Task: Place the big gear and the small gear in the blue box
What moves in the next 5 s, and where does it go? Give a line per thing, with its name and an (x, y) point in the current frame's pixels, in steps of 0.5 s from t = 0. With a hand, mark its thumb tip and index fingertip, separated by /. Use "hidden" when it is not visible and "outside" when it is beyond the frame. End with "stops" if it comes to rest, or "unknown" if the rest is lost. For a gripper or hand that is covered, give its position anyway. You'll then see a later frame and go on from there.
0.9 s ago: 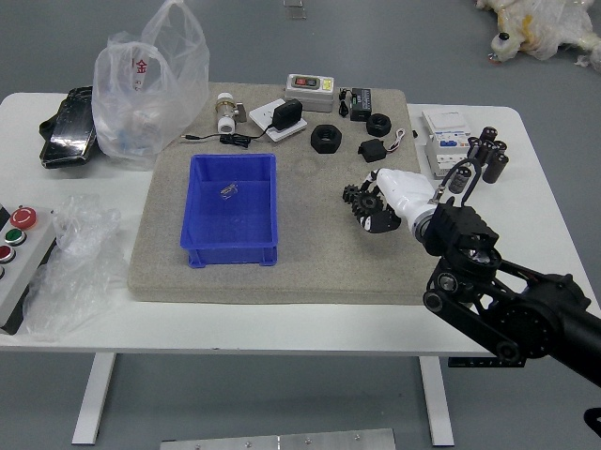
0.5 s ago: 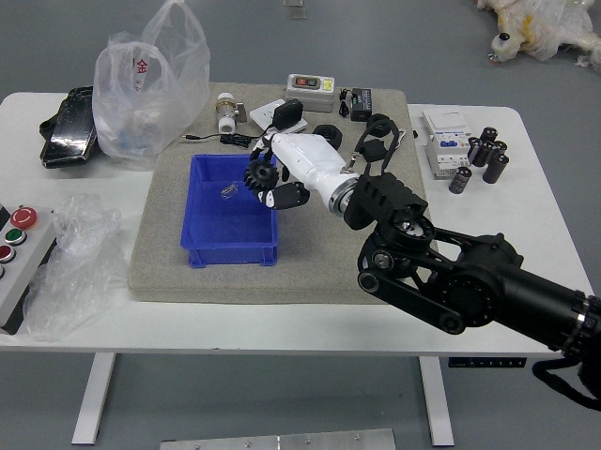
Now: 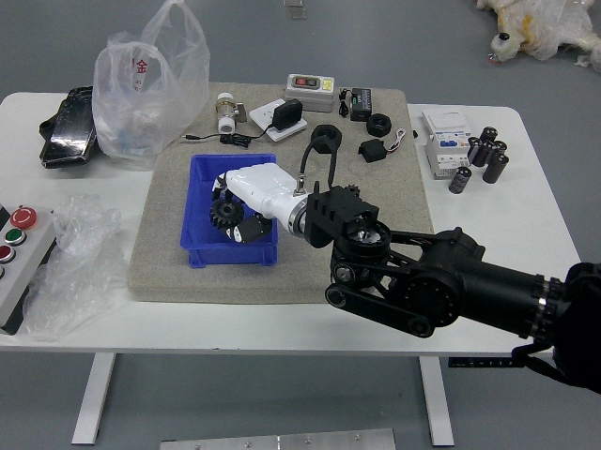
big black gear: (225, 214) (209, 230) stops
small black gear: (351, 194) (351, 194) (351, 194) (351, 194) (351, 194) (338, 191) (277, 192) (238, 204) (231, 217) stops
white and black robot hand: (229, 231)/(215, 195) (235, 215)/(217, 160) (347, 194)/(344, 151) (346, 207)/(344, 172) (349, 203)/(347, 183) (338, 201)/(335, 182) (280, 204)/(271, 182) (246, 207)/(232, 180) (250, 207)/(233, 168) (305, 161)/(305, 127) (414, 166)/(396, 169)

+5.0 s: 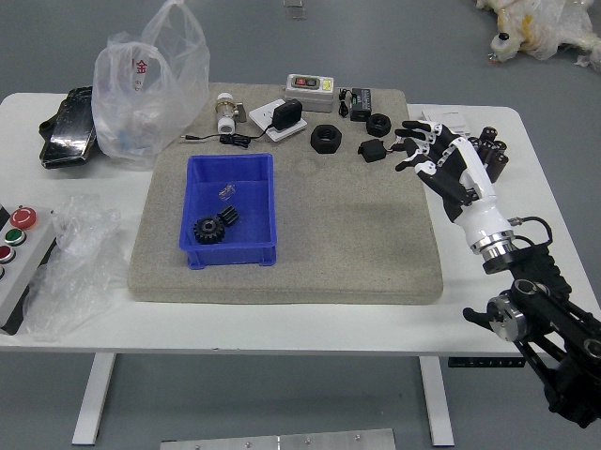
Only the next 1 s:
white and black robot hand: (414, 166)/(396, 169) (432, 155)/(431, 144) (432, 151)/(437, 133)

